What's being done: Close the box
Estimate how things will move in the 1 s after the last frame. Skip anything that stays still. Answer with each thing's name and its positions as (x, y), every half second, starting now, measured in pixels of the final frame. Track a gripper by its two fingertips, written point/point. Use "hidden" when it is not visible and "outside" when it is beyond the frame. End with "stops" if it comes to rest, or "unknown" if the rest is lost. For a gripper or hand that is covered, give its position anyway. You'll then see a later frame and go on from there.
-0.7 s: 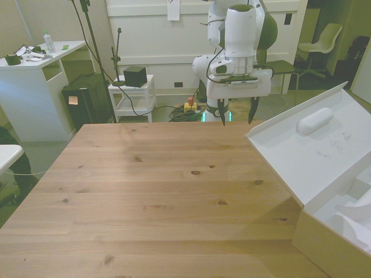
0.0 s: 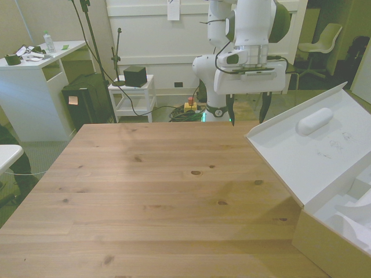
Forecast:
cardboard box with white interior: (326, 176) (330, 175) (337, 185)
robot gripper: (233, 126)/(260, 123) (257, 130)/(287, 128) (288, 131)/(320, 129)

